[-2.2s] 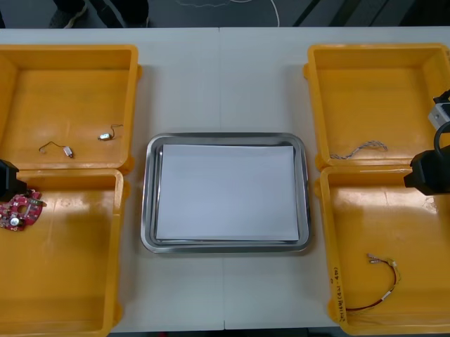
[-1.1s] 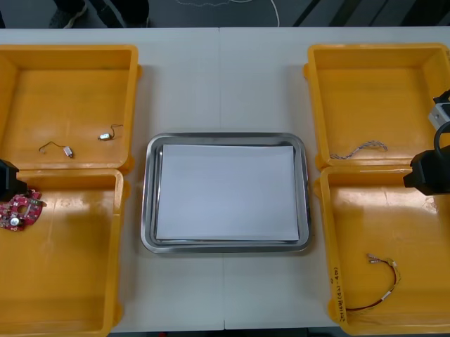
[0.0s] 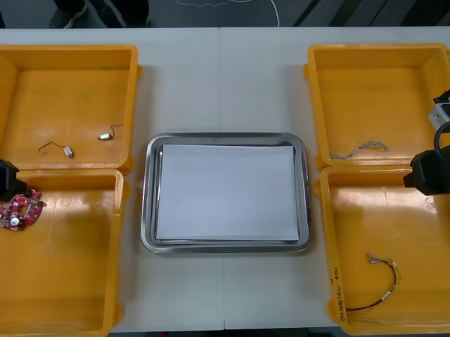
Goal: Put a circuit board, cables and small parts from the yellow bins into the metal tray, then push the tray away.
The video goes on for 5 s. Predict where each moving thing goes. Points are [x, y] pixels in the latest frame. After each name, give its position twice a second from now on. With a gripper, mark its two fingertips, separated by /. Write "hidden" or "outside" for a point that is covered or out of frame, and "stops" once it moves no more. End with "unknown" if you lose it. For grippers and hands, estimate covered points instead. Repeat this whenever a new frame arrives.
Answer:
robot's left gripper: [27, 189]/outside [27, 189]/outside [27, 189]/outside [27, 189]/outside [25, 189]/outside [4, 203]/outside [18, 207]/outside [31, 208]/[8, 207] [30, 215]/[7, 214] [30, 218]/[7, 217] [28, 221]/[5, 220]
robot's right gripper: [402, 184]/[428, 182] [402, 184]/[428, 182] [402, 184]/[428, 182] [402, 184]/[428, 182] [403, 201]/[429, 199] [409, 205]/[433, 195] [413, 239]/[435, 226] [402, 244]/[422, 231] [382, 246]/[401, 233] [383, 253]/[402, 241] [381, 264]/[399, 253]

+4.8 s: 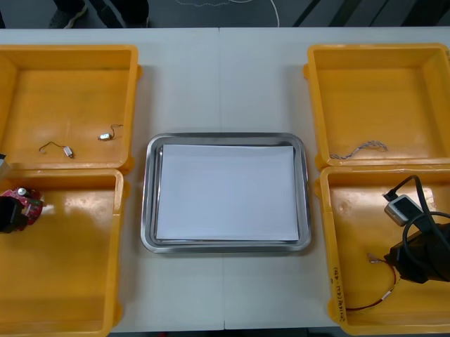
red circuit board: [19, 209] [19, 209] [19, 209] [18, 208] [17, 208] [12, 213] [15, 228] [23, 240] [27, 247] [29, 250] [31, 252]
multicoloured cable: [382, 285] [382, 285] [382, 285] [382, 285] [383, 284] [384, 281] [384, 270] [381, 251] [377, 244] stops
robot's left gripper: [29, 221]/[6, 220] [27, 219]/[4, 219] [28, 219]/[4, 219] [23, 220]/[17, 220] [23, 221]/[17, 221] [12, 224]/[6, 224] [16, 253]/[10, 251] [31, 261]/[25, 260] [28, 262]/[22, 261] [31, 264]/[25, 263] [34, 269]/[24, 266]
robot's right gripper: [382, 259]/[400, 247] [381, 270]/[400, 259] [378, 276]/[395, 265] [377, 275]/[395, 265] [386, 271]/[388, 270] [386, 267]/[386, 266] [392, 247]/[393, 247] [387, 222]/[387, 222] [375, 229]/[391, 223] [384, 238]/[405, 233] [390, 239]/[413, 244]

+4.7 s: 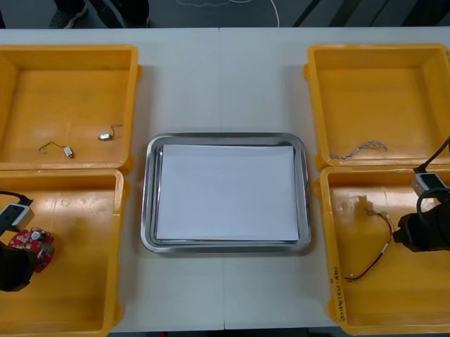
multicoloured cable: [377, 244] [377, 244] [377, 244] [377, 244] [377, 244] [376, 244] [370, 242] [366, 242] [363, 241] [357, 233] [346, 213]
robot's left gripper: [32, 267]/[26, 265] [39, 270]/[18, 265] [35, 269]/[11, 263] [32, 249]/[7, 246] [49, 233]/[23, 244] [55, 230]/[35, 250] [59, 237]/[37, 255] [61, 238]/[40, 256] [64, 239]/[45, 258] [66, 238]/[47, 257] [67, 238]/[49, 256]
robot's right gripper: [390, 239]/[412, 237] [388, 236]/[412, 246] [380, 234]/[402, 245] [375, 235]/[397, 247] [364, 241]/[386, 253] [363, 243]/[384, 255] [370, 246]/[370, 246] [370, 254]/[371, 255] [370, 252]/[371, 252] [362, 225]/[363, 226] [344, 201]/[344, 201]

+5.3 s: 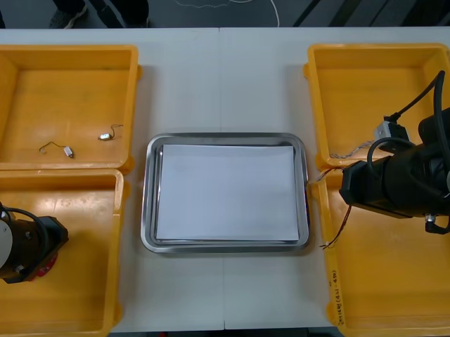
red circuit board: [32, 256] [32, 256] [32, 253] [30, 251] [16, 237] [27, 194] [65, 169] [109, 150] [145, 152] [171, 178] [179, 197]
robot's left gripper: [67, 238]/[49, 256] [67, 241]/[48, 259] [59, 250]/[56, 253] [56, 251]/[53, 253] [40, 244]/[37, 247] [41, 214]/[37, 215] [64, 185]/[60, 185] [115, 175]/[112, 174] [154, 177]/[150, 176] [180, 206]/[177, 205] [184, 224]/[181, 222]

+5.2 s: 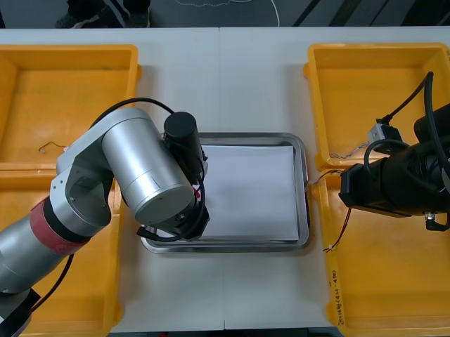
multicoloured cable: [340, 203] [340, 203] [340, 203] [340, 203] [340, 203] [338, 204] [327, 203] [305, 197] [283, 191] [264, 194] [256, 203]
robot's left gripper: [184, 228]/[181, 226] [185, 231]/[182, 230] [187, 233]/[184, 232] [198, 233]/[182, 227] [200, 233]/[178, 224] [201, 206]/[178, 199] [167, 166]/[142, 163] [122, 134]/[96, 137] [86, 130]/[60, 137] [63, 133]/[39, 142] [59, 129]/[36, 139]
robot's right gripper: [343, 200]/[344, 200] [343, 200]/[344, 200] [344, 200]/[344, 200] [344, 200]/[344, 200] [344, 200]/[344, 200] [343, 200]/[344, 200] [327, 192]/[328, 192] [296, 172]/[297, 172] [285, 180]/[285, 180] [261, 186]/[261, 185] [254, 197]/[254, 196]

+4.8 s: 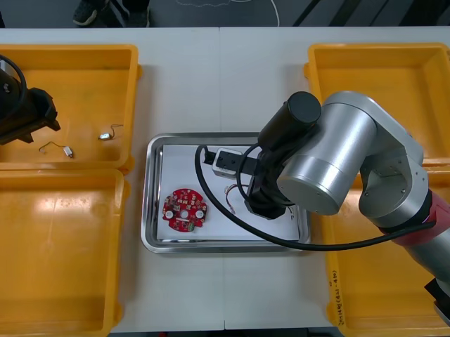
multicoloured cable: [255, 199] [257, 210] stops
small silver motor with wires: [62, 150] [62, 150] [62, 150] [62, 150] [62, 150] [62, 150] [62, 150] [62, 150] [65, 149] [67, 137] [67, 121]
robot's left gripper: [60, 128]/[37, 138] [60, 129]/[39, 140] [64, 136]/[42, 144] [71, 138]/[50, 146] [74, 142]/[53, 145] [77, 143]/[55, 146] [84, 147]/[63, 152] [88, 148]/[68, 152] [80, 149]/[75, 150] [79, 137]/[74, 138] [77, 122]/[72, 123]
robot's right gripper: [254, 191]/[254, 191] [255, 205]/[255, 204] [255, 208]/[255, 208] [252, 220]/[254, 199] [259, 215]/[260, 193] [290, 181]/[296, 160] [312, 139]/[322, 119] [340, 107]/[355, 90] [368, 96]/[390, 86] [376, 98]/[400, 97] [374, 99]/[396, 107]

